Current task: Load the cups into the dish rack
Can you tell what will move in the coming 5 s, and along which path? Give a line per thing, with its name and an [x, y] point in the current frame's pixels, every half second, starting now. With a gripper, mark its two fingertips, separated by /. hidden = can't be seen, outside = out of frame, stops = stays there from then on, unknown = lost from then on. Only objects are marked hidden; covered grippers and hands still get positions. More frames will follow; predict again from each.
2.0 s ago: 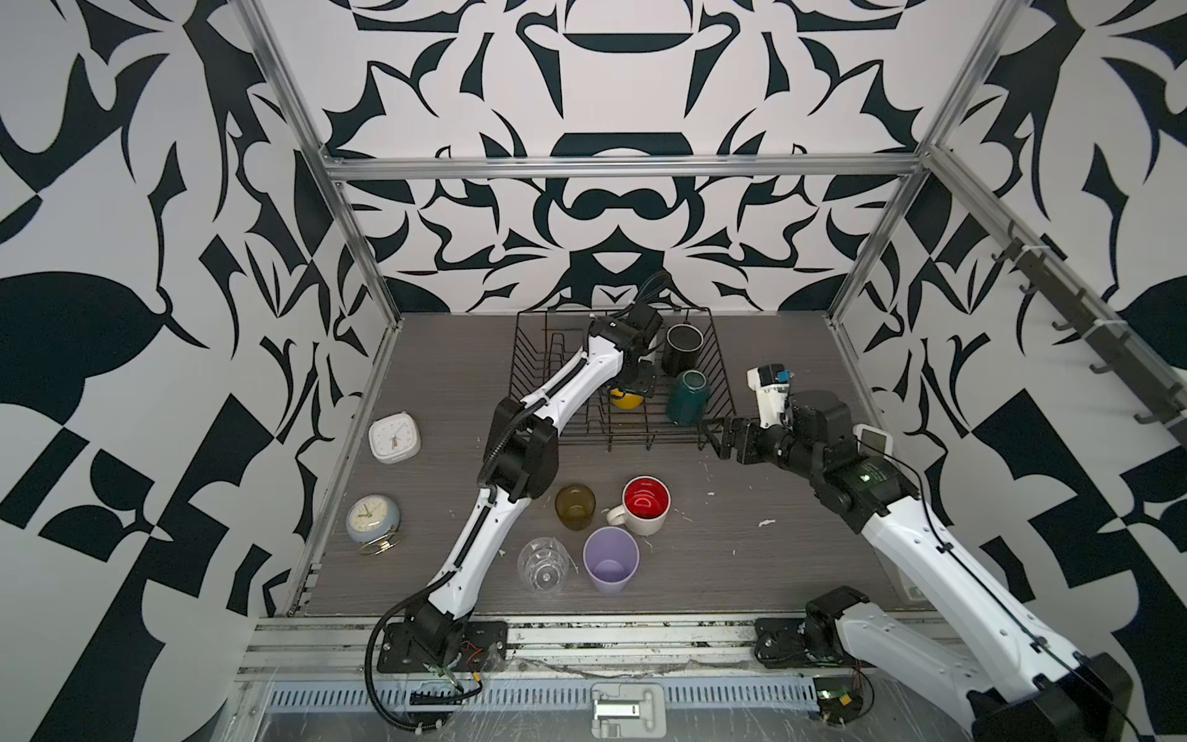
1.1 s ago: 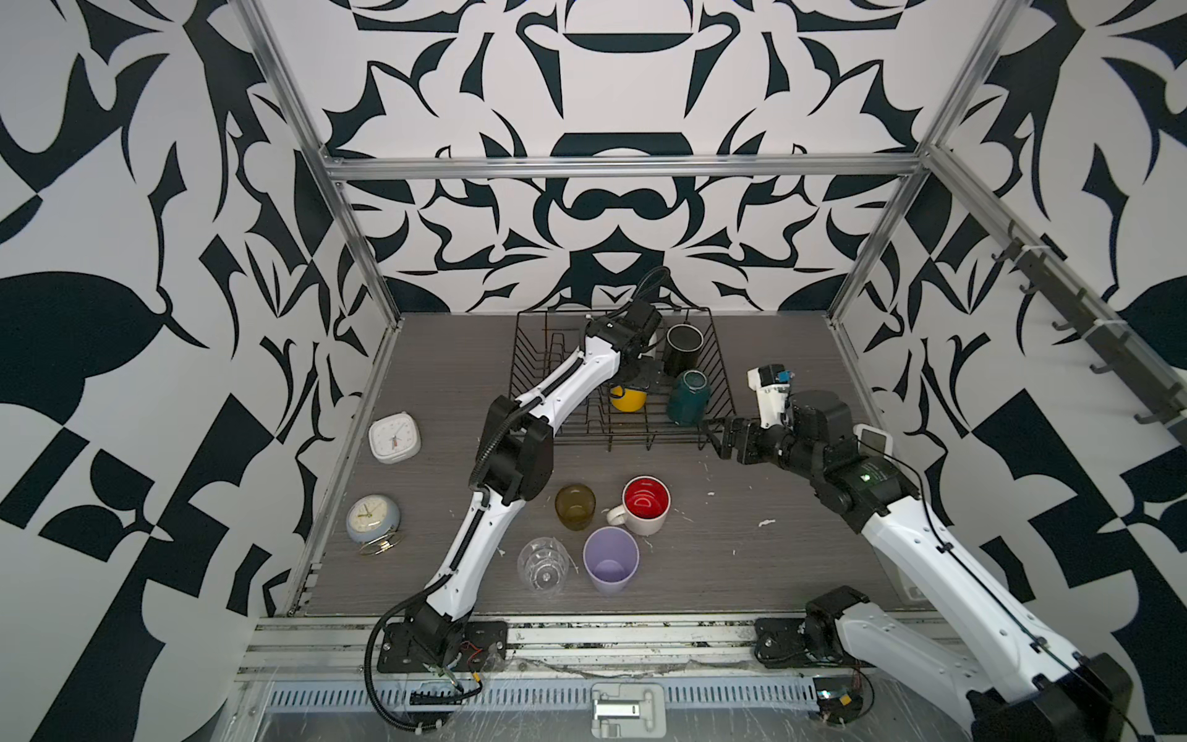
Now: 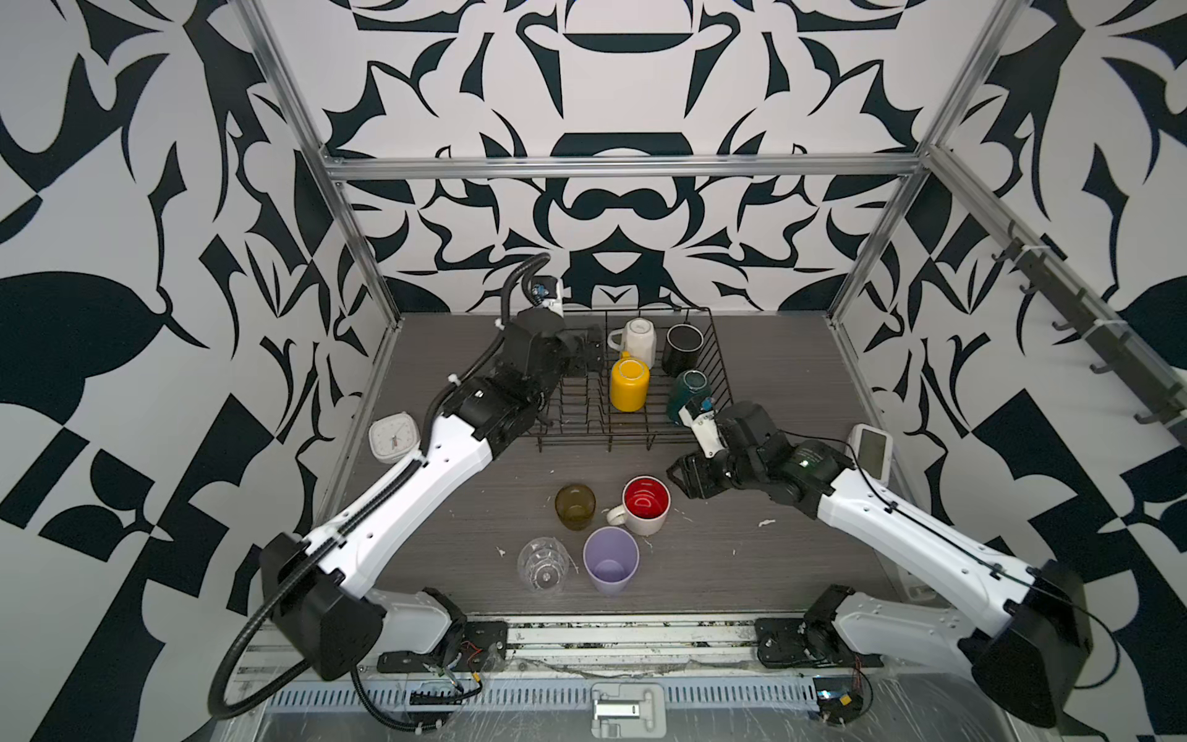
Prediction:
white mug with red interior: [642, 506] [642, 506] [642, 506] [641, 506] [661, 483] [679, 450] [674, 412] [663, 393] [651, 396] [638, 407] [626, 412]
robot's left gripper: [545, 326]/[600, 327] [486, 354]/[543, 345] [475, 362]/[532, 352] [472, 362]/[529, 351] [471, 363]/[528, 352] [489, 360]/[543, 357] [566, 370]/[607, 397] [607, 388]/[631, 437] [614, 387]/[636, 437] stops
robot's right gripper: [669, 473]/[695, 463] [657, 496]/[678, 486] [654, 499]/[673, 491] [657, 496]/[662, 494] [672, 491]/[676, 490] [708, 450]/[711, 450] [693, 413]/[695, 414] [678, 395]/[679, 396] [663, 399]/[664, 400] [651, 409]/[652, 410] [636, 414]/[637, 415]

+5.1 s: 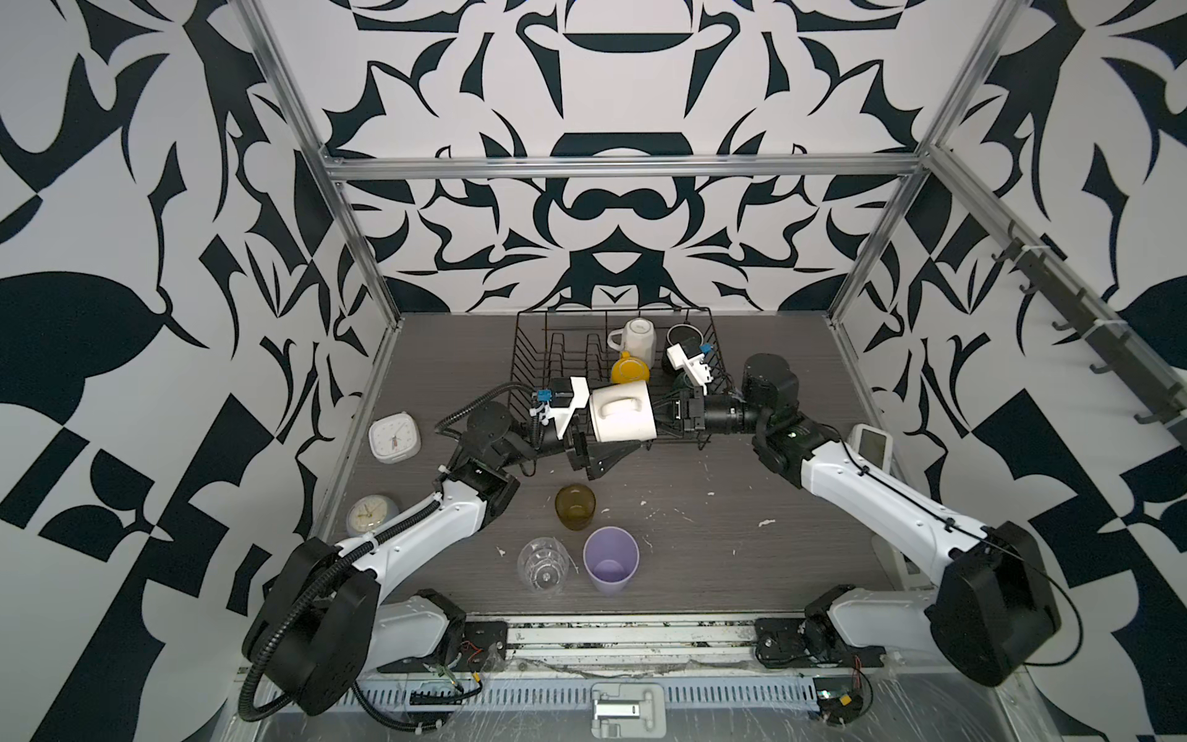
white mug with red interior: [623, 412] [618, 410] [616, 408] [617, 403] [618, 397] [609, 384] [621, 356] [628, 370] [635, 385] [640, 400] [637, 406]
robot's left gripper: [623, 387]/[639, 440] [627, 387]/[640, 440] [627, 388]/[638, 435] [626, 385]/[639, 430] [621, 380]/[641, 415] [608, 372]/[633, 401] [606, 355]/[640, 370] [610, 368]/[646, 378] [624, 385]/[660, 398] [626, 398]/[660, 414] [624, 401]/[658, 417]
robot's right gripper: [633, 414]/[634, 415] [627, 413]/[627, 414] [624, 412]/[624, 413] [623, 411]/[623, 413] [635, 400]/[635, 403] [649, 393]/[653, 400] [689, 386]/[702, 395] [703, 389]/[723, 399] [708, 396]/[729, 406] stops

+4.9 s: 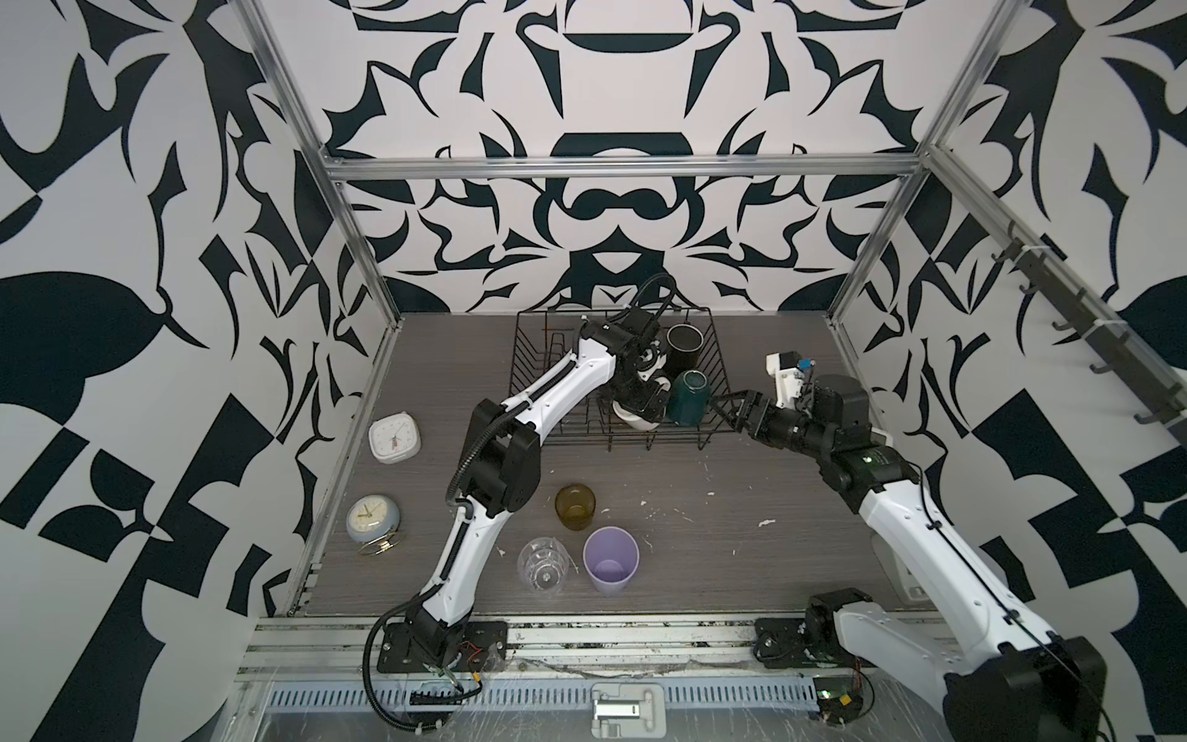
robot's left gripper: [624, 402]/[658, 418] [620, 412]/[653, 428] [620, 408]/[653, 424] [619, 406]/[653, 423] [617, 402]/[655, 421] [616, 398]/[654, 417] [615, 365]/[658, 383] [558, 350]/[609, 364] [470, 385]/[522, 376] [457, 398]/[507, 381] [456, 403]/[505, 386]
robot's right gripper: [712, 400]/[732, 411] [711, 404]/[731, 416] [712, 407]/[731, 418] [713, 406]/[732, 417] [713, 406]/[732, 417] [713, 406]/[732, 418] [714, 407]/[734, 418] [713, 415]/[736, 422] [663, 462]/[687, 456] [646, 511]/[665, 500] [618, 533]/[636, 521]

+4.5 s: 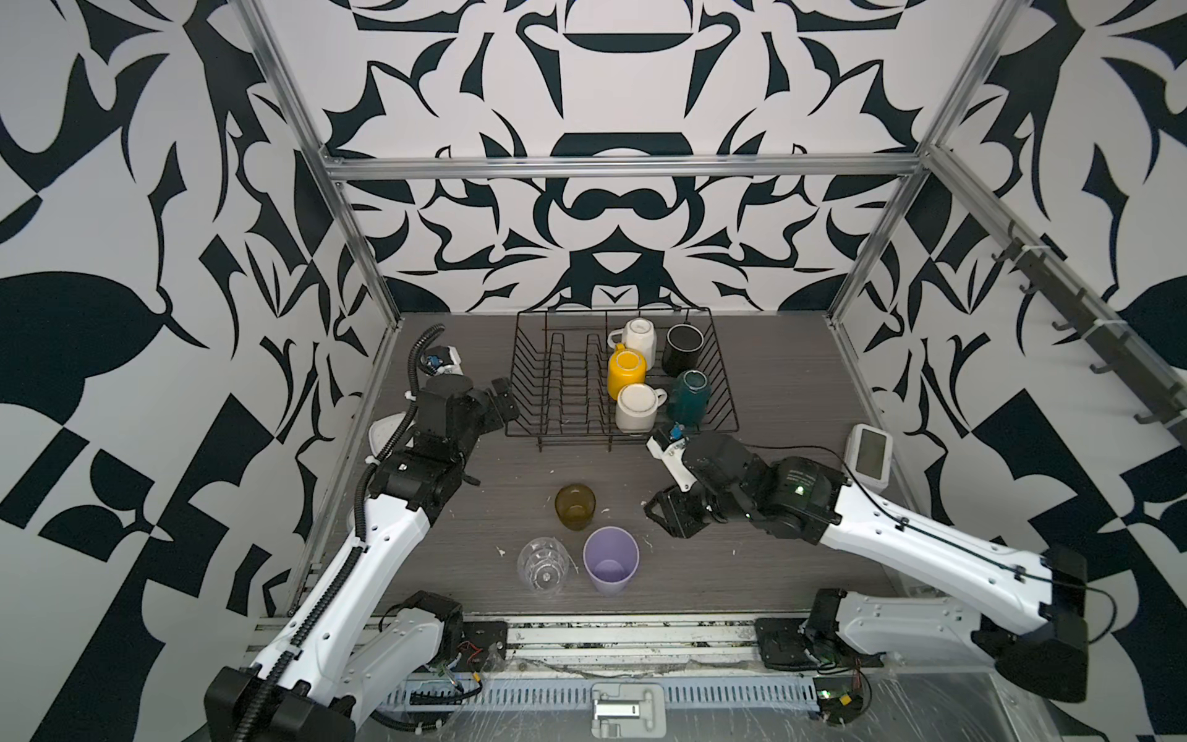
lavender plastic cup: [610, 558] [610, 558] [610, 557] [623, 544] [664, 469] [636, 393] [614, 386] [606, 384] [591, 389] [579, 390] [571, 392]
robot's left gripper: [457, 398]/[507, 381] [456, 403]/[505, 386] [453, 407]/[502, 390] [453, 406]/[501, 388] [475, 396]/[520, 385] [545, 384]/[569, 401] [558, 388]/[575, 409] stops
robot's right gripper: [646, 511]/[665, 500] [618, 533]/[636, 521] [623, 538]/[631, 532] [642, 526]/[644, 524] [691, 460]/[693, 459] [671, 391]/[672, 392] [649, 382]/[650, 382] [643, 379]/[644, 379] [625, 386]/[626, 386] [614, 386]/[615, 386] [605, 386]/[605, 387]

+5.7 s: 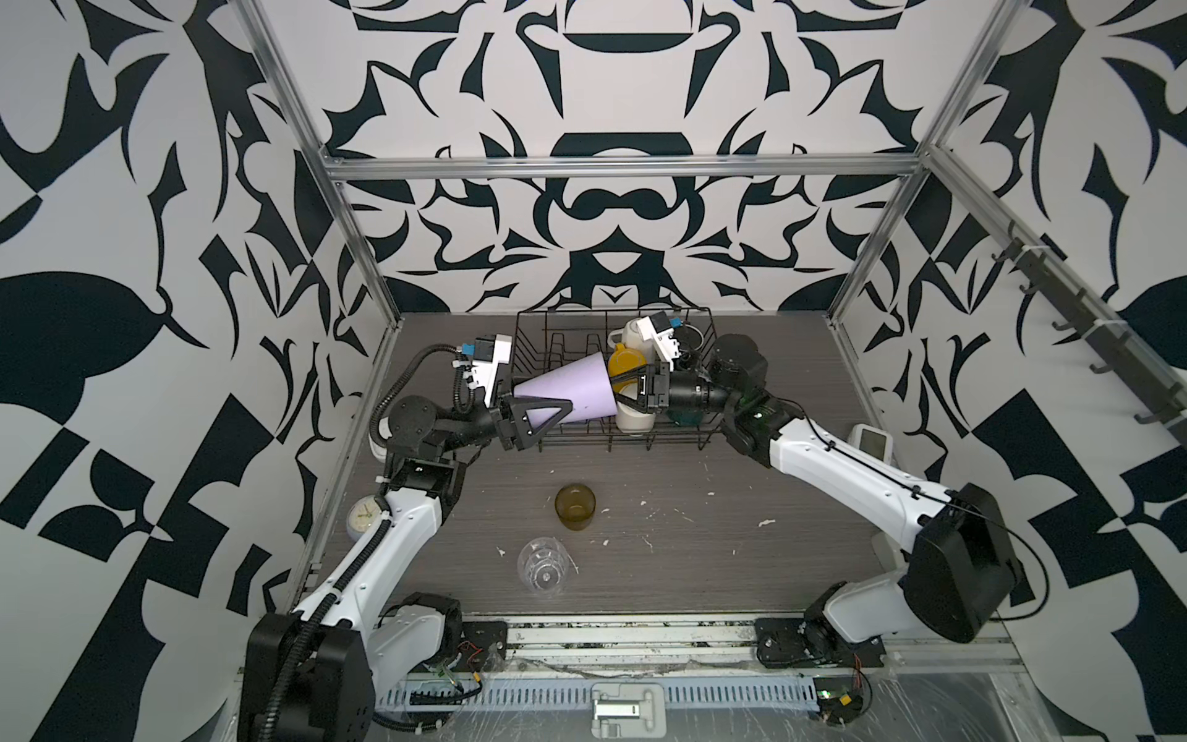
lavender plastic cup: [566, 393] [566, 395] [558, 360] [547, 326] [545, 322] [552, 331] [555, 342] stops
robot's left gripper: [569, 385]/[572, 405] [567, 388]/[572, 408] [547, 352]/[568, 368] [519, 331]/[552, 328] [518, 321]/[553, 318] [530, 326]/[564, 327] [535, 341]/[568, 343] [537, 351]/[569, 355] [532, 351]/[573, 357] [515, 323]/[562, 327] [455, 328]/[511, 326]
robot's right gripper: [598, 387]/[598, 387] [598, 385]/[600, 388] [634, 375]/[644, 382] [676, 391]/[706, 395] [679, 405]/[712, 409] [680, 408]/[714, 411] [680, 409]/[714, 411] [680, 411]/[713, 413] [680, 413]/[713, 415] [681, 419]/[715, 420] [660, 435]/[696, 431]

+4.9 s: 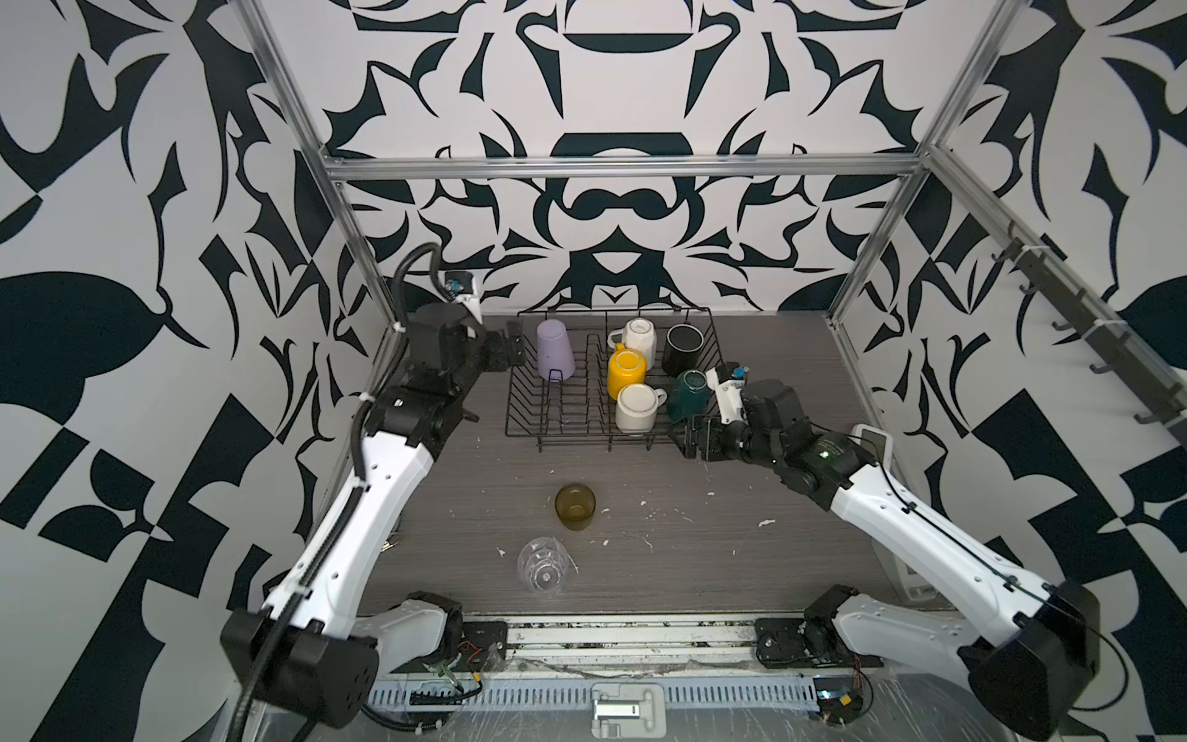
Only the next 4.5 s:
amber tumbler: [575, 505] [575, 505] [575, 505] [575, 506] [585, 511] [605, 499] [649, 419] [628, 407] [607, 413] [584, 417]
robot's left gripper: [464, 322]/[520, 322] [436, 348]/[492, 345] [424, 347]/[482, 344] [423, 348]/[482, 345] [424, 348]/[482, 345] [426, 350]/[484, 345] [492, 363]/[532, 365] [546, 385]/[561, 394] [557, 389]/[567, 400] [562, 394]/[571, 406]
robot's right gripper: [667, 430]/[703, 428] [624, 480]/[659, 463] [599, 507]/[631, 487] [578, 503]/[602, 486] [587, 503]/[593, 499] [614, 488]/[616, 487] [662, 415]/[665, 414] [633, 405]/[635, 405] [613, 405]/[613, 405] [593, 410]/[594, 409]

